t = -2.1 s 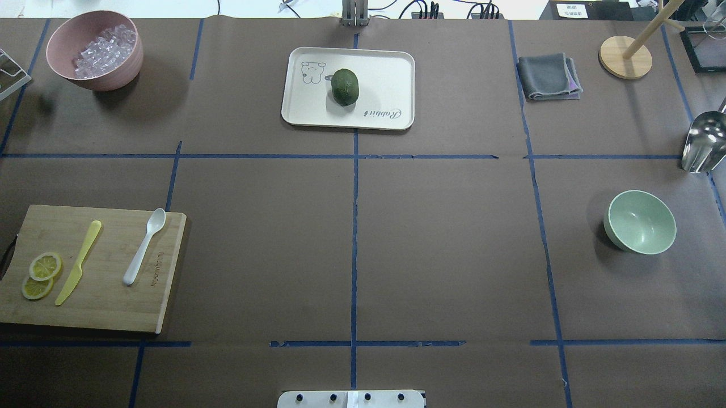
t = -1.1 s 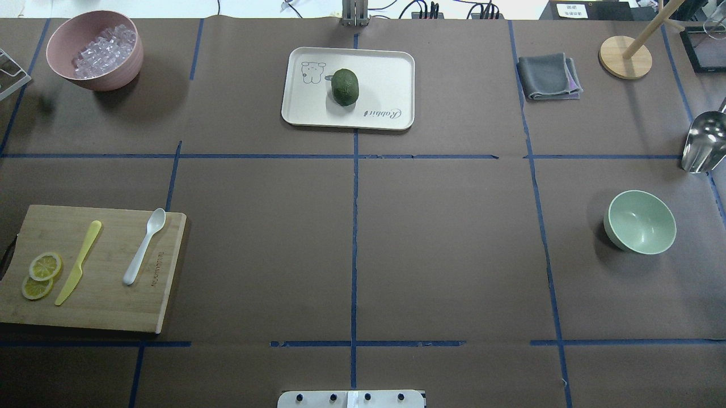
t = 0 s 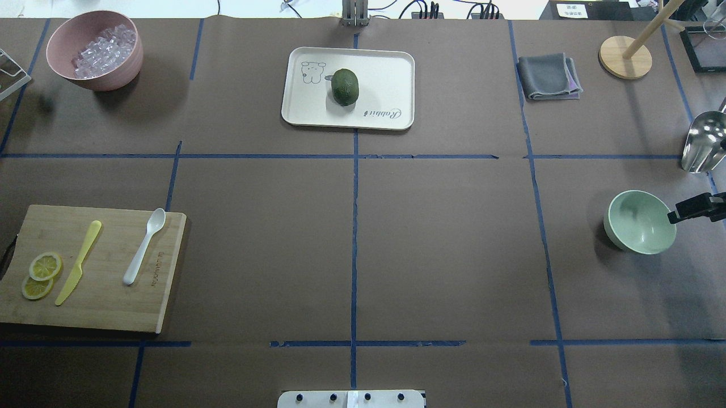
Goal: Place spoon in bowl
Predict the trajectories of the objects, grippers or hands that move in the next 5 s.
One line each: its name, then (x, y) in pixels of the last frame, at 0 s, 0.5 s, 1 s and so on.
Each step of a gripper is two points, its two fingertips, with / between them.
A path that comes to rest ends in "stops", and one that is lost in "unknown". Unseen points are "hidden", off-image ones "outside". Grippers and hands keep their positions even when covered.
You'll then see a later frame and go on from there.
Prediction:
light green bowl: (640, 222) (640, 222) (639, 222) (611, 215) (507, 208) (390, 202) (361, 193) stops
robot's left gripper: outside outside outside outside outside outside outside outside outside (7, 181)/(41, 193) (93, 198)/(128, 215)
robot's right gripper: (672, 219)/(710, 217) (652, 223)/(688, 220) (650, 219)/(668, 218) (638, 216)/(640, 216) (527, 214)/(529, 214) (412, 211)/(414, 212) (390, 204)/(392, 205) (382, 205)/(391, 207) (391, 176)/(425, 190) (469, 143)/(510, 161) (511, 142)/(552, 159)

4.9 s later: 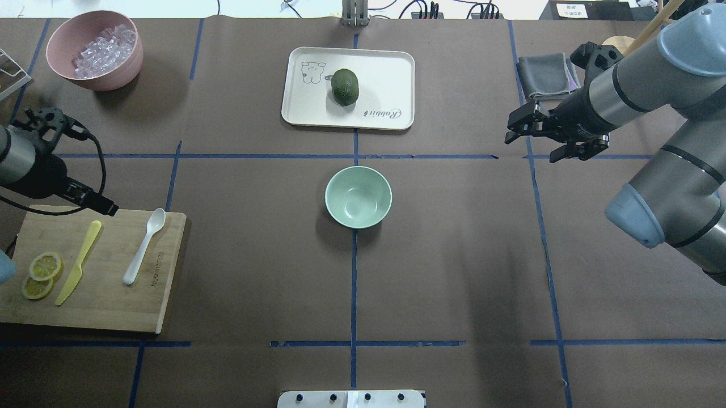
white plastic spoon: (145, 245) (145, 245) (145, 245) (145, 245) (144, 245) (159, 234) (220, 213) (297, 200) (342, 199) (351, 206) (353, 210)
robot's left gripper: (80, 194)/(115, 211) (125, 216)/(158, 232) (130, 233)/(162, 246) (133, 239)/(158, 249) (142, 244)/(150, 247) (154, 236)/(160, 239) (220, 207)/(226, 209) (298, 198)/(305, 200) (342, 197)/(348, 200) (346, 203)/(354, 206) (339, 197)/(356, 203)
robot's right gripper: (507, 141)/(548, 158) (517, 146)/(558, 161) (517, 145)/(558, 160) (515, 145)/(556, 160) (510, 149)/(551, 164) (508, 152)/(549, 166) (518, 145)/(559, 159) (526, 140)/(567, 156) stops

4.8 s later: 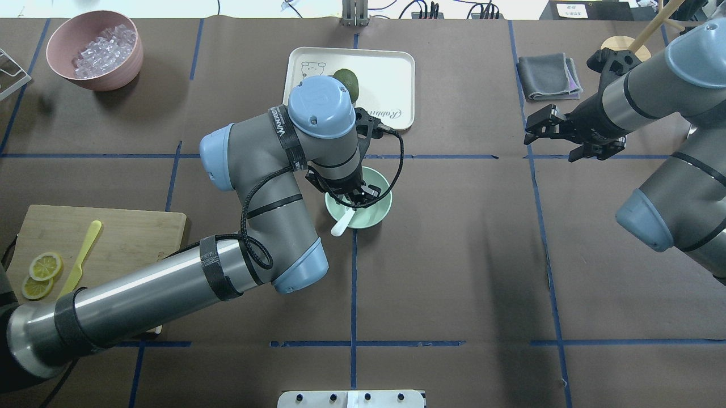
robot's left gripper: (341, 200)/(354, 205) (327, 177)/(350, 184) (212, 149)/(251, 162) (49, 137)/(87, 152) outside outside outside outside outside stops
robot's right gripper: (526, 141)/(567, 157) (540, 146)/(582, 161) (639, 141)/(684, 148) (719, 140)/outside outside outside outside outside outside stops

